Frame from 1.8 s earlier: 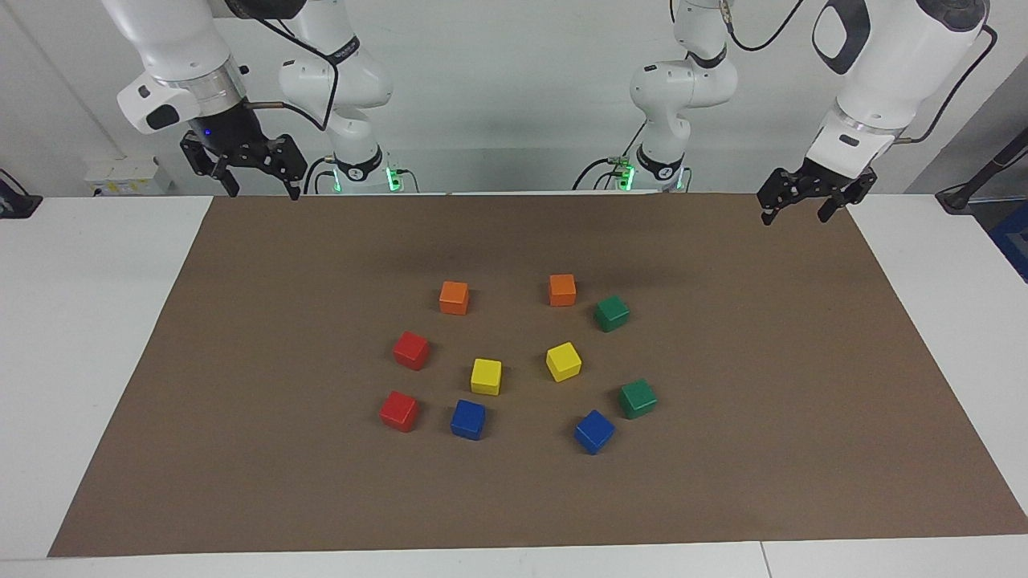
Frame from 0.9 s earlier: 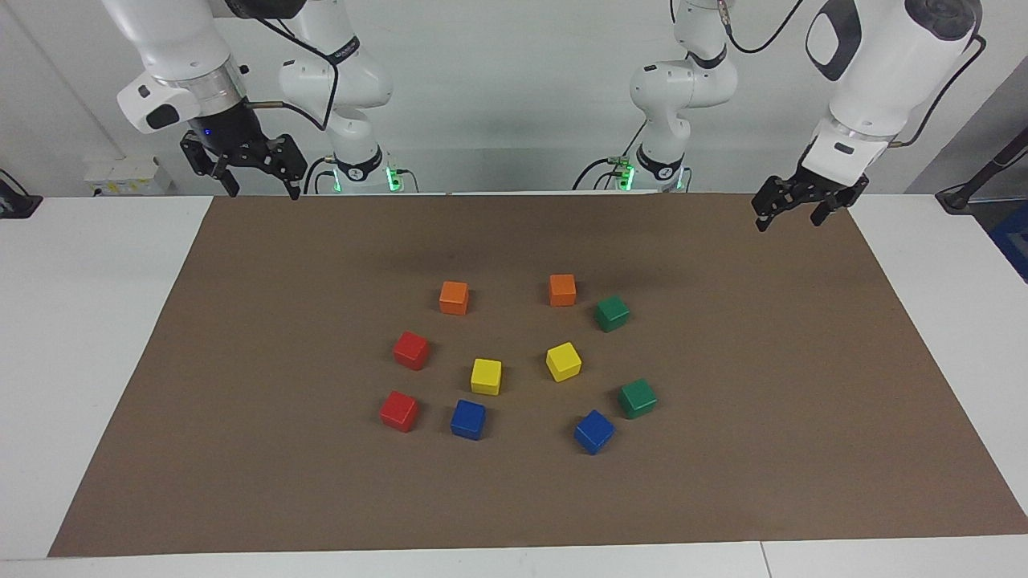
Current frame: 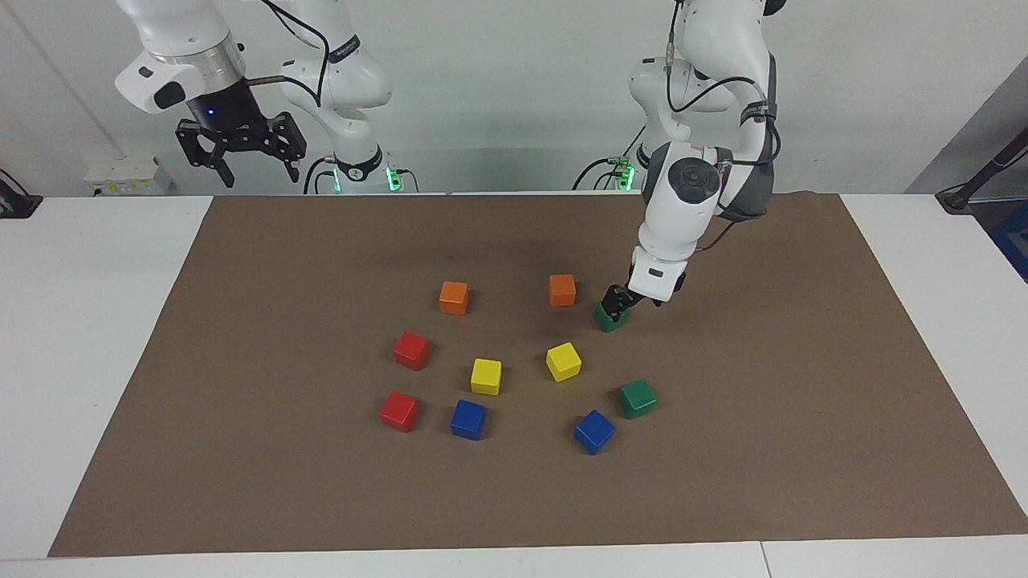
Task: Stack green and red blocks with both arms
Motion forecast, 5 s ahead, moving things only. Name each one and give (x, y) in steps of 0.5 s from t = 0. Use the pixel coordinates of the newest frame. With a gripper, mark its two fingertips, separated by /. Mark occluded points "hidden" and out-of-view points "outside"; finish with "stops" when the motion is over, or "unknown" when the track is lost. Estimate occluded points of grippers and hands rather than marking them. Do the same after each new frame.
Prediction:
green block: (610, 313) (610, 313) (611, 314) (648, 318) (731, 331) (753, 346) stops
red block: (411, 350) (411, 350) (411, 350) (411, 350) (411, 350) (411, 350) (411, 350) (396, 345) (374, 338) (327, 345) (295, 356)
robot's left gripper: (618, 316)/(656, 301) (602, 317)/(637, 301) (596, 323)/(627, 307) (615, 318)/(635, 309) (741, 330)/(765, 326) (737, 348)/(761, 347) (736, 350)/(772, 348) (707, 351)/(750, 339) (639, 386)/(676, 367) (628, 392)/(664, 371) (622, 403)/(658, 381)
robot's right gripper: (233, 183)/(293, 179) (279, 196)/(331, 201) (361, 253)/(405, 265) (380, 311)/(419, 324) (382, 339)/(422, 354) (384, 347)/(421, 364) (389, 347)/(426, 365) (399, 353)/(420, 363) (384, 346)/(407, 354) (285, 341)/(311, 344) (281, 366)/(307, 367)

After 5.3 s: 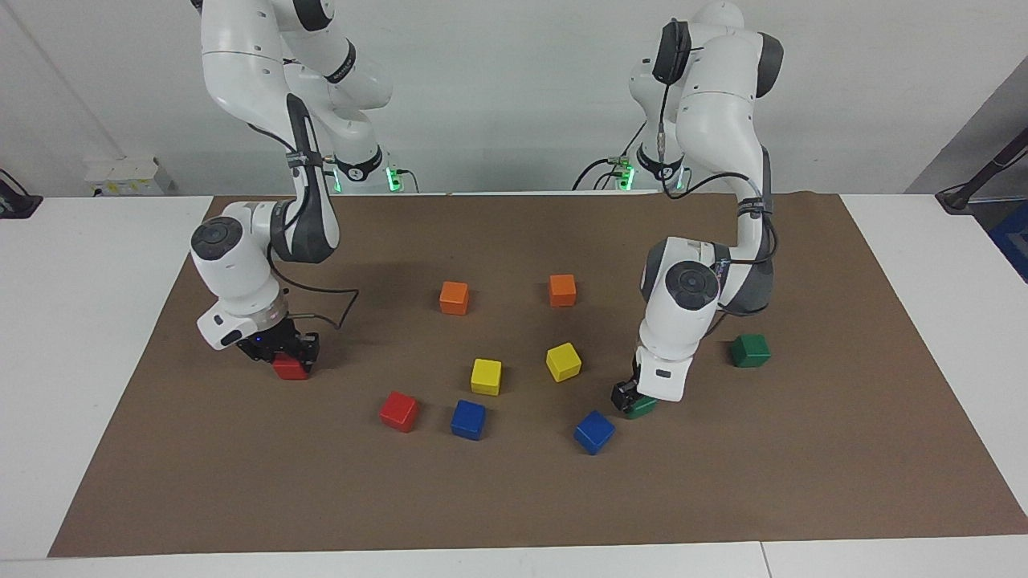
green block: (639, 400) (666, 387) (746, 329) (767, 329) (764, 333) stops
red block: (400, 411) (400, 411) (400, 411) (400, 411) (399, 411) (397, 413) (397, 413) (393, 410) (350, 382) (289, 344) (285, 346)
robot's left gripper: (627, 405)/(657, 387) (661, 391)/(682, 378) (730, 328)/(756, 322) (755, 331)/(780, 328) (750, 336)/(774, 333) (749, 338)/(773, 335) (745, 335)/(782, 332) (778, 245)/(828, 241) (779, 227)/(831, 224) stops
robot's right gripper: (280, 368)/(306, 369) (274, 362)/(317, 364) (333, 325)/(380, 335) (384, 364)/(428, 379) (379, 394)/(423, 408) (369, 414)/(414, 426) (374, 417)/(418, 430) (387, 422)/(412, 430) (343, 393)/(370, 398) (275, 354)/(304, 354) (275, 362)/(303, 361)

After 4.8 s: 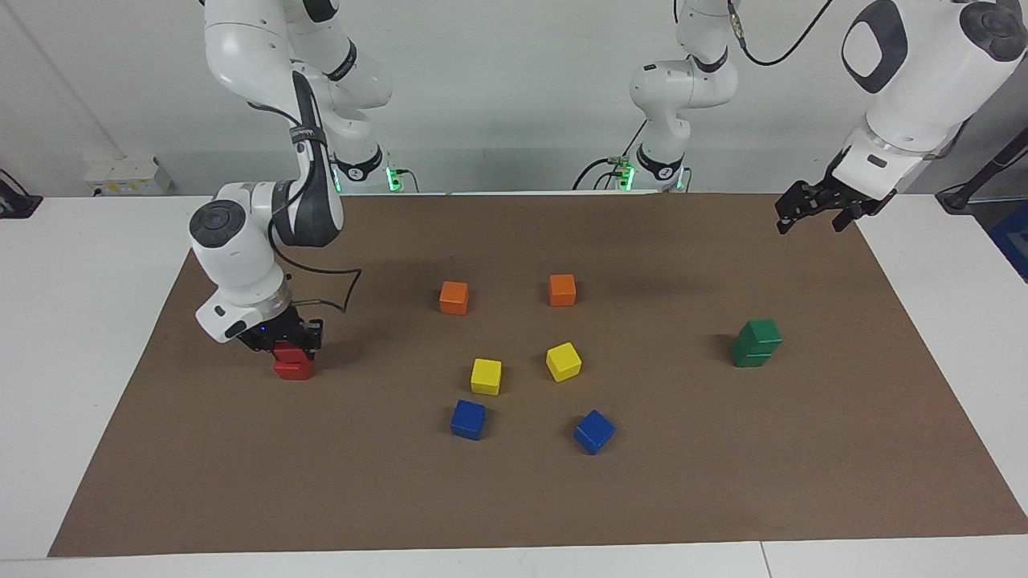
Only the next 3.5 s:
robot's right gripper: (281, 358)/(309, 357) (271, 364)/(298, 363) (270, 364)/(298, 364) (258, 362)/(305, 361) (246, 334)/(298, 332) (218, 249)/(279, 248) (223, 199)/(283, 198) (225, 199)/(284, 198)

